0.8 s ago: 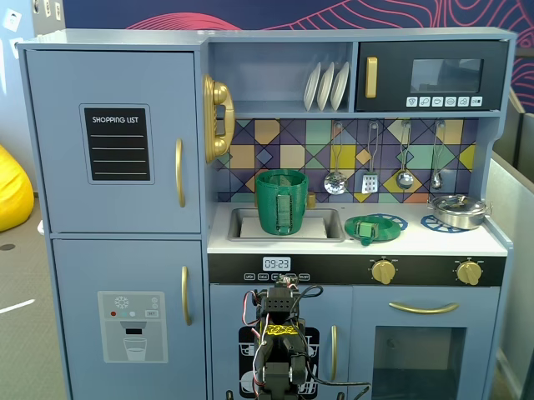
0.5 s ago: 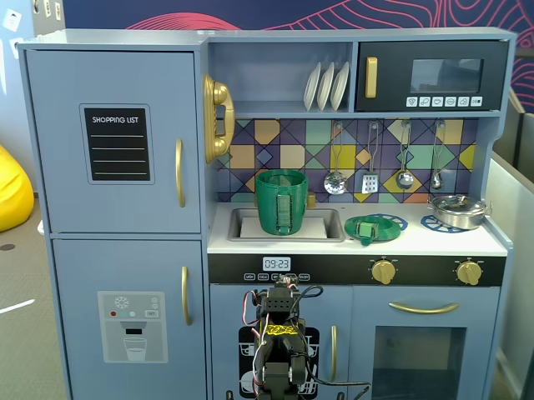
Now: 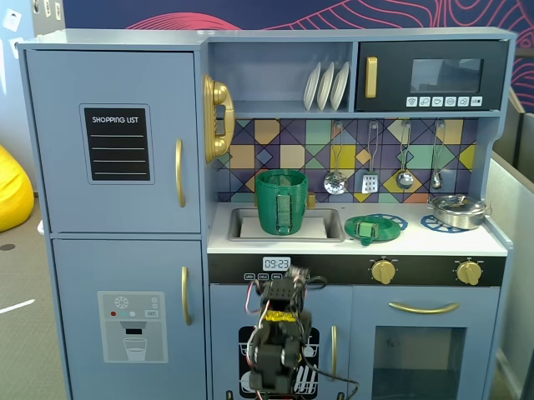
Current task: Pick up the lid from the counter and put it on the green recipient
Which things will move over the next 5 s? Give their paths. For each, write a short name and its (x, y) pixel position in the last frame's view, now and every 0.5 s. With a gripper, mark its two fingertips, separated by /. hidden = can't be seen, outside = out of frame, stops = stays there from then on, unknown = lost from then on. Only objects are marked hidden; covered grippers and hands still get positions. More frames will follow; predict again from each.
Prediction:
green plastic lid: (372, 228) (372, 228) (372, 228) (372, 228) (372, 228) (373, 225) (368, 205) (332, 171) (294, 161) (282, 161) (282, 166)
black robot gripper: (294, 282)/(300, 283) (339, 246)/(351, 250) (355, 234)/(372, 239) (361, 228)/(382, 233) (362, 225)/(380, 229) (363, 222)/(378, 226) (357, 203)/(373, 207) (327, 170)/(343, 172) (289, 161)/(305, 162) (278, 161)/(294, 162) (278, 166)/(294, 167)

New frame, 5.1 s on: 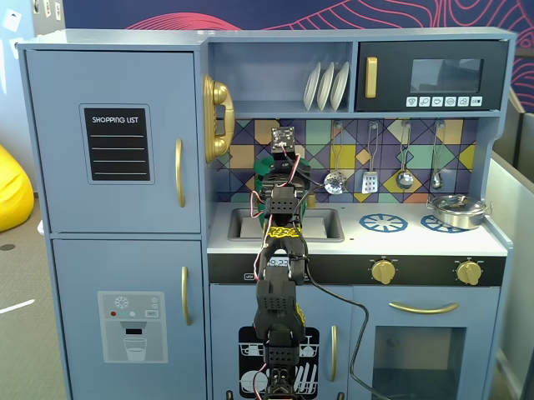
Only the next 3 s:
black robot gripper: (278, 167)/(294, 168) (278, 175)/(295, 176) (276, 168)/(300, 168) (276, 208)/(295, 209) (279, 282)/(287, 282) (277, 293)/(285, 293) (277, 293)/(285, 293)

